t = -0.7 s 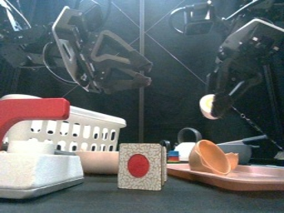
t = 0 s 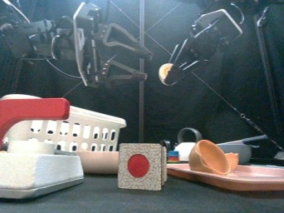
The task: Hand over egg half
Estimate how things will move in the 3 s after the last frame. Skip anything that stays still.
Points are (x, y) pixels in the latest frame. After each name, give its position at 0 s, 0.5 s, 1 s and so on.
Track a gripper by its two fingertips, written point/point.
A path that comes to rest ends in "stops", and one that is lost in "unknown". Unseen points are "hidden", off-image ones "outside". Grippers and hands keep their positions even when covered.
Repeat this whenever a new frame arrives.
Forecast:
left gripper: (152, 56)/(146, 77) (175, 53)/(165, 80) (169, 65)/(158, 88) (170, 69)/(159, 91) (176, 67)/(166, 92) (175, 72)/(169, 91) (174, 76)/(170, 90)

